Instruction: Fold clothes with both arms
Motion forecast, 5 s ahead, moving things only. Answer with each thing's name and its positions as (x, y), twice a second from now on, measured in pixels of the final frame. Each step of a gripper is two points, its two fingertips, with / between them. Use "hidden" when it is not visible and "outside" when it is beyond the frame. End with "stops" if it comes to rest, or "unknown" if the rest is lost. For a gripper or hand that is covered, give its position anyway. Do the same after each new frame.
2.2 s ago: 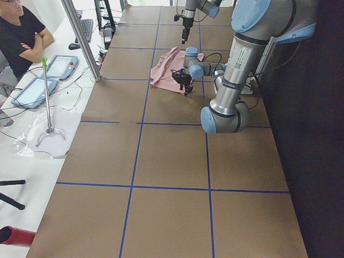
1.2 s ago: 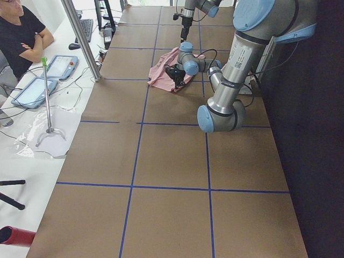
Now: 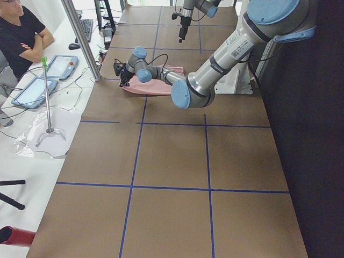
robot's left gripper: (124, 89)/(124, 88) (118, 86)/(118, 86) (123, 87)/(123, 79) (155, 89)/(151, 79) (181, 96)/(174, 88) (186, 94)/(179, 87) (187, 95)/(180, 88) (187, 97)/(180, 91) (185, 95)/(181, 92) (183, 91)/(182, 91) (182, 90)/(182, 90)

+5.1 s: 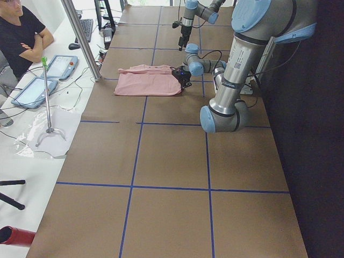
pink shirt: (149, 81) (149, 81) (149, 81) (149, 81) (149, 81) (149, 81) (149, 81) (149, 81) (150, 80) (160, 80) (168, 80)
robot's left gripper: (182, 90)/(182, 90) (182, 90)/(182, 89) (182, 90)/(181, 89) (182, 89)/(181, 89) (182, 88)/(182, 88) (182, 88)/(182, 88) (182, 88)/(182, 88) (182, 88)/(182, 88) (187, 83)/(187, 83) (201, 77)/(200, 77) (198, 77)/(198, 77)
robot's right gripper: (181, 50)/(185, 47) (179, 62)/(185, 58) (178, 69)/(183, 64) (177, 72)/(182, 67) (176, 73)/(182, 67) (178, 73)/(181, 70) (178, 71)/(178, 71) (177, 70)/(177, 70) (182, 68)/(182, 68) (193, 62)/(193, 62) (188, 61)/(188, 61)

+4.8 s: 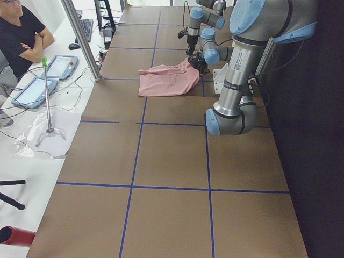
pink shirt: (169, 80) (164, 80) (159, 80) (154, 81) stops
robot's left gripper: (202, 77)/(202, 77) (186, 78)/(186, 78) (178, 80)/(177, 80) (143, 85)/(143, 84) (132, 94)/(126, 85) (128, 96)/(124, 85) (120, 111)/(122, 98) (116, 135)/(125, 123) (128, 157)/(137, 141) (140, 179)/(147, 161) (141, 188)/(148, 170)
robot's right gripper: (191, 62)/(192, 62) (180, 61)/(180, 61) (173, 63)/(173, 62) (146, 66)/(147, 66) (130, 63)/(136, 60) (125, 48)/(132, 44) (137, 21)/(139, 16) (156, 6)/(155, 1) (168, 1)/outside (170, 3)/outside (171, 4)/(170, 1)

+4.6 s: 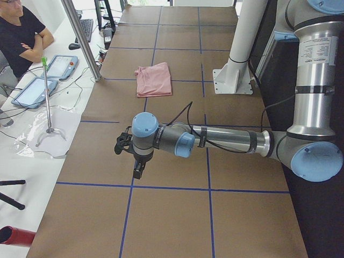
robot's left gripper: (140, 181)/(147, 163) (141, 188)/(148, 170) (141, 188)/(148, 171) (141, 188)/(148, 170) (141, 188)/(148, 170) (141, 188)/(148, 170) (142, 189)/(148, 171) (144, 187)/(149, 168) stops

